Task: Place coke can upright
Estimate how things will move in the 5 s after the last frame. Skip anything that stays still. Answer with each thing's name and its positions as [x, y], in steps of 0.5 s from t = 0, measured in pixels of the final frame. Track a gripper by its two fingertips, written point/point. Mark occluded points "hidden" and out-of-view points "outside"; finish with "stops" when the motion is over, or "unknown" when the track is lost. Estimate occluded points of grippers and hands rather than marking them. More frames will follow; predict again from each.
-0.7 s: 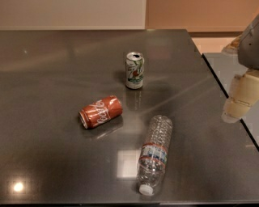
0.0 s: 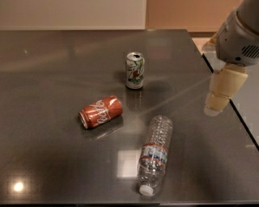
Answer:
robot gripper: [210, 112]/[204, 49] [182, 108]/[172, 49] [153, 104]/[140, 49] [138, 108]/[120, 53] [128, 117]/[103, 63] [121, 128]/[94, 79] [116, 134]/[90, 88] [112, 135]/[89, 94] [106, 129]/[92, 100] [102, 124]/[93, 103] [100, 120]/[92, 100]

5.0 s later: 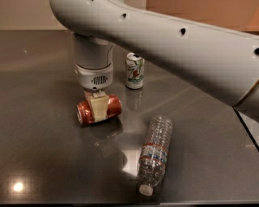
red coke can: [99, 110] [100, 99] [112, 89] [128, 79] [145, 70] [160, 69] [168, 72] [173, 75] [174, 77] [175, 80] [175, 81]
robot gripper: [100, 120]/[92, 100] [100, 110]/[94, 90] [111, 99]/[106, 80] [127, 88]/[123, 70] [142, 77]/[140, 61] [158, 76]/[157, 60] [166, 78]/[165, 64] [170, 81]/[170, 67] [171, 82]/[171, 69] [171, 84]/[172, 71] [172, 85]/[173, 73]

